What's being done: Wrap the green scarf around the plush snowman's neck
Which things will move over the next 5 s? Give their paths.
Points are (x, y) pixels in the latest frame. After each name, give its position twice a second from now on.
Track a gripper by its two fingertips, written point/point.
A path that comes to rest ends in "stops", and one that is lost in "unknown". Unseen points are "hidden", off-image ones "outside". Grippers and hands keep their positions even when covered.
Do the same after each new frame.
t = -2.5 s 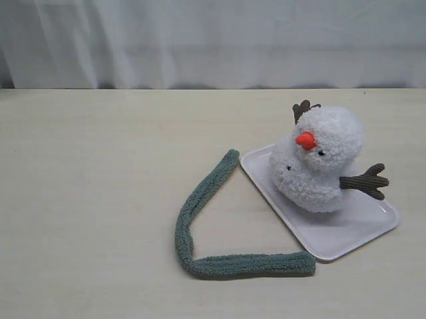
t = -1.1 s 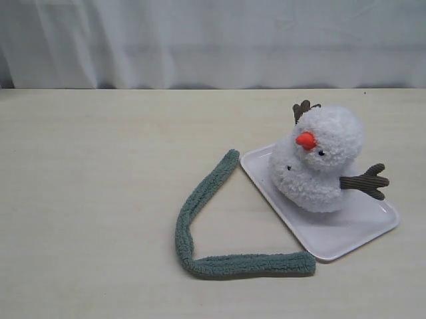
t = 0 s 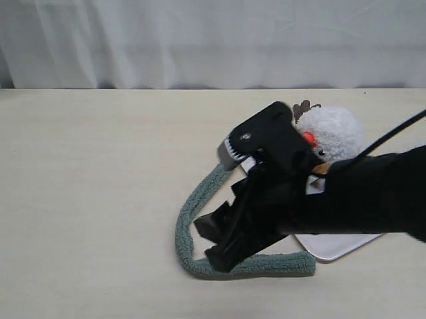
green scarf: (228, 230) (228, 230) (228, 230) (228, 230) (228, 228) (239, 208) (277, 155) (305, 128) (318, 142) (321, 145) (323, 148)
robot's right gripper: (200, 225)/(235, 194) (187, 246)/(217, 213) (173, 256)/(208, 229) (168, 268)/(201, 241) (180, 262)/(195, 249) (185, 219)/(188, 217) (240, 133)/(243, 130) (310, 77)/(313, 75) (336, 92)/(339, 90) (346, 99)/(349, 97) (354, 117)/(357, 116)

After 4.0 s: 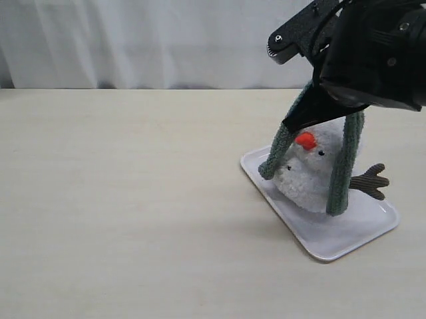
green scarf: (318, 142) (321, 145) (323, 148) (325, 150) (323, 152) (323, 153) (323, 154) (322, 156) (322, 161) stops
robot's right gripper: (336, 92)/(339, 90) (346, 99)/(349, 97) (354, 117)/(357, 116) (347, 133)/(382, 126) (358, 138)/(396, 129) (340, 121)/(378, 112) (331, 88)/(345, 84) (324, 101)/(327, 100) (319, 106)/(322, 105) (355, 109)/(370, 104) (365, 114)/(368, 113)

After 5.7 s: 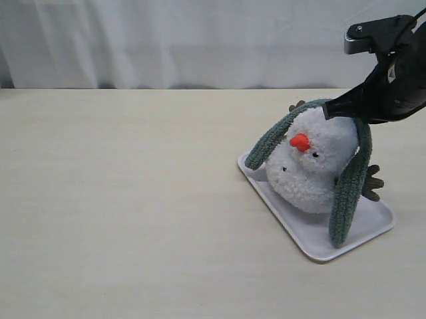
green scarf: (322, 160) (320, 163) (320, 163) (320, 163) (320, 163) (320, 163) (320, 163) (315, 164) (298, 165) (279, 165) (272, 167)
white plush snowman: (315, 161) (314, 161) (314, 161) (314, 161) (314, 161) (314, 161) (313, 161) (308, 162) (299, 167) (287, 172) (280, 172)
white tray: (315, 203) (315, 203) (315, 203) (315, 203) (315, 203) (315, 203) (315, 203) (314, 203) (303, 202) (281, 201) (272, 199)
robot's right gripper: (363, 115)/(366, 114) (351, 138)/(354, 137) (366, 122)/(373, 120) (329, 150)/(350, 146) (310, 193)/(342, 180) (315, 130)/(358, 111) (305, 136)/(345, 120) (315, 136)/(328, 130) (298, 149)/(306, 138) (291, 152)/(290, 139) (289, 146)/(288, 137)

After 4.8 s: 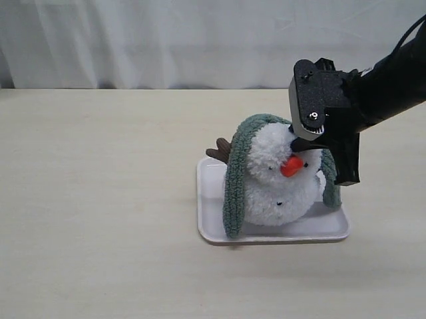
robot's right gripper: (290, 147)/(288, 136) (289, 156)/(288, 121) (319, 87)/(355, 70) (376, 161)/(411, 148) (326, 181)/(351, 163) (319, 174)/(335, 163) (317, 183)/(320, 182) (308, 195)/(319, 193) (286, 226)/(318, 226) (251, 196)/(267, 198) (229, 113)/(231, 112)

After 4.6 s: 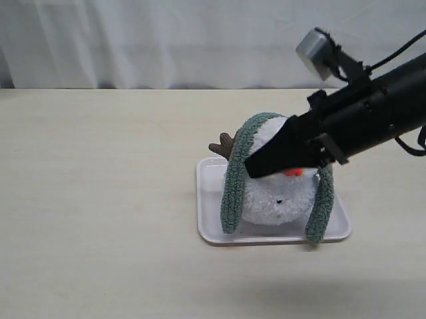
green scarf: (276, 172) (276, 172) (276, 172) (278, 182) (280, 189) (279, 186) (279, 186) (279, 186) (279, 181) (289, 184) (296, 186)
white plush snowman: (280, 170) (280, 170) (280, 170) (282, 176) (284, 180) (281, 173) (281, 173) (281, 173) (281, 173) (279, 174) (278, 175)
robot's right gripper: (247, 170)/(254, 171) (243, 108)/(245, 107) (252, 109)/(254, 108) (250, 143)/(252, 142) (247, 156)/(250, 155) (238, 136)/(258, 130) (207, 199)/(240, 184) (204, 214)/(245, 203) (211, 217)/(228, 213) (270, 222)/(273, 221) (306, 235)/(309, 233)

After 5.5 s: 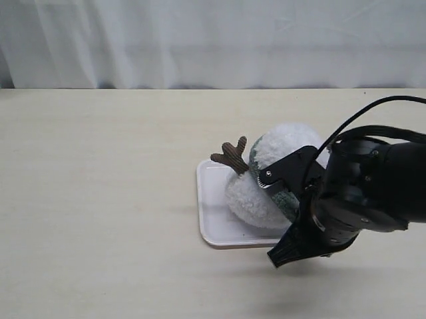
green scarf: (296, 186) (303, 190) (298, 187) (300, 171) (301, 171) (301, 168) (296, 172) (288, 183) stops
white plush snowman: (278, 175) (288, 180) (286, 177) (288, 161) stops
white tray: (274, 201) (280, 208) (280, 207) (282, 195) stops
robot's right gripper: (313, 238)/(316, 236) (325, 240)/(328, 238) (324, 236)/(364, 211) (299, 224)/(328, 206) (310, 216)/(314, 214) (328, 217)/(366, 194) (368, 206)/(413, 183) (360, 204)/(408, 193) (330, 197)/(368, 188) (326, 196)/(348, 189) (342, 199)/(345, 199)

